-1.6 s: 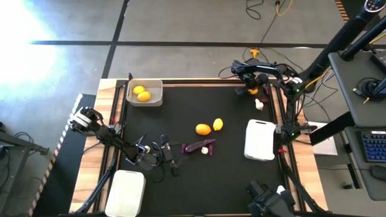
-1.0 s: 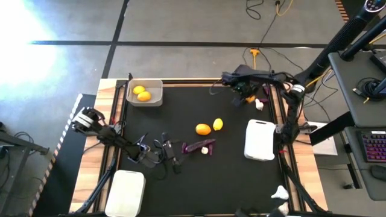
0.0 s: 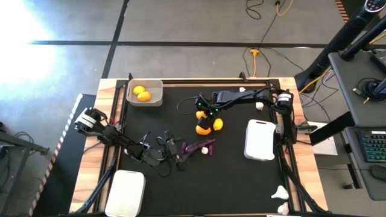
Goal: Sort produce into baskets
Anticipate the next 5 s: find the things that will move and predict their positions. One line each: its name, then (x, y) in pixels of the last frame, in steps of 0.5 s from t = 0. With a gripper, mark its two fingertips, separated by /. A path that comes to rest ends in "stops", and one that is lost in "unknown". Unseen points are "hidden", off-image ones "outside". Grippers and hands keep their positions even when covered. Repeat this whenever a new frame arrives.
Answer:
golden yellow lemon: (201, 115) (194, 121) (191, 125) (193, 124) (193, 124) (193, 124) (196, 123) (191, 122) (162, 104) hidden hidden
left gripper: (185, 139)/(192, 153) (185, 139)/(192, 153) (185, 138)/(192, 153) (184, 136)/(190, 150) (187, 126)/(193, 140) (191, 120)/(197, 132) (192, 118)/(198, 129) (187, 118)/(193, 128) (158, 99)/(164, 109) (139, 92)/(145, 101) (134, 91)/(142, 102)
right gripper: (201, 120)/(204, 110) (196, 126)/(193, 117) (195, 130)/(188, 119) (204, 138)/(200, 123) (210, 147)/(208, 132) (212, 152)/(210, 137) (216, 154)/(213, 140) (213, 154)/(210, 140) (207, 158)/(205, 144) (208, 164)/(205, 152) (206, 167)/(203, 156)

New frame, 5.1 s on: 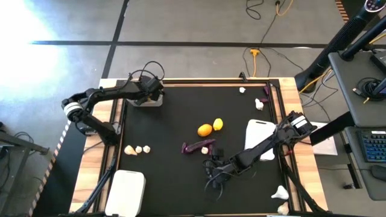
orange-yellow lemon: (205, 130) (205, 130) (205, 130) (205, 130) (205, 130) (203, 130) hidden hidden hidden hidden (152, 90)
left gripper: (133, 90)/(142, 102) (158, 106)/(165, 120) (188, 128)/(194, 141) (198, 126)/(204, 140) (201, 125)/(206, 137) (199, 125)/(204, 136) (171, 107)/(176, 117) (152, 91)/(157, 100) (147, 84)/(155, 96) (157, 92)/(163, 105) (186, 119)/(188, 133)
right gripper: (206, 168)/(203, 156) (208, 165)/(205, 153) (207, 165)/(204, 152) (207, 165)/(204, 152) (207, 165)/(204, 152) (207, 165)/(204, 152) (206, 165)/(203, 152) (204, 165)/(201, 152) (204, 164)/(201, 151) (206, 143)/(203, 128) (210, 130)/(209, 116)

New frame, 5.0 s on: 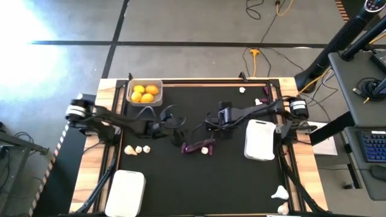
small bright yellow lemon: hidden hidden hidden hidden hidden hidden (197, 113) (157, 93) hidden (157, 98) (157, 98)
left gripper: (186, 119)/(188, 133) (198, 118)/(200, 132) (210, 117)/(212, 132) (216, 118)/(217, 131) (217, 119)/(217, 130) (214, 117)/(213, 127) (197, 108)/(197, 118) (153, 89)/(157, 99) (152, 95)/(157, 105) (165, 117)/(168, 131) (174, 136)/(177, 149)
right gripper: (210, 130)/(209, 116) (212, 130)/(212, 117) (215, 130)/(214, 118) (215, 130)/(215, 118) (215, 131)/(214, 118) (218, 132)/(216, 119) (222, 138)/(219, 125) (221, 153)/(217, 141) (219, 154)/(216, 142) (221, 156)/(217, 143) (209, 156)/(205, 144)

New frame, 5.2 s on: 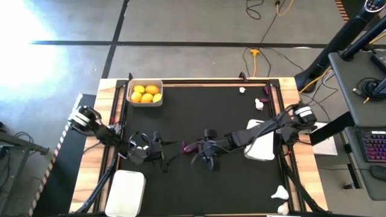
left gripper: (177, 142)/(180, 154) (178, 130)/(182, 140) (179, 117)/(185, 126) (180, 110)/(187, 119) (183, 113)/(189, 122) (187, 115)/(192, 125) (188, 115)/(193, 126) (188, 115)/(193, 126) (188, 115)/(193, 126) (190, 114)/(195, 124) (191, 112)/(197, 121)
right gripper: (200, 156)/(197, 145) (202, 156)/(199, 145) (203, 156)/(200, 145) (205, 155)/(201, 145) (205, 155)/(202, 145) (205, 153)/(203, 146) (214, 146)/(212, 140) (226, 138)/(224, 132) (243, 136)/(242, 129) (256, 140)/(253, 131) (253, 147)/(249, 136)

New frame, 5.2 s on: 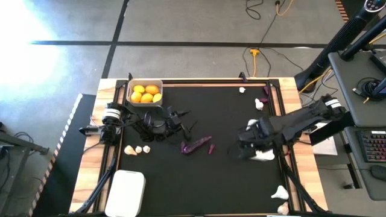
large white garlic bulb: (280, 193) (280, 193) (280, 193) (280, 193) (280, 193) (280, 193) hidden hidden hidden (265, 137) (265, 137)
right gripper: (250, 151)/(246, 139) (261, 174)/(256, 163) (272, 197)/(265, 186) (277, 197)/(270, 187) (280, 198)/(273, 188) (277, 193)/(272, 185) (264, 172)/(260, 164) (251, 151)/(248, 143) (258, 135)/(254, 126) (261, 134)/(258, 122) (266, 154)/(262, 142)

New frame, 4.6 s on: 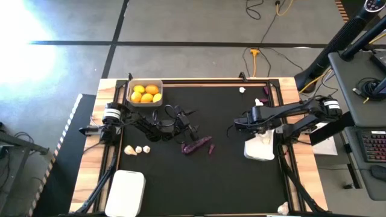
pinkish garlic bulb: (283, 209) (283, 209) (283, 209) (283, 209) (285, 209) (285, 203) (285, 200) (283, 199) (280, 197) (279, 197) hidden
right gripper: (261, 133)/(258, 121) (268, 159)/(263, 148) (274, 185)/(268, 175) (280, 212)/(273, 202) (283, 213)/(277, 204) (281, 207)/(276, 196) (283, 204)/(277, 194) (284, 203)/(278, 194) (282, 201)/(276, 192) (274, 190)/(269, 182) (257, 164)/(253, 155)

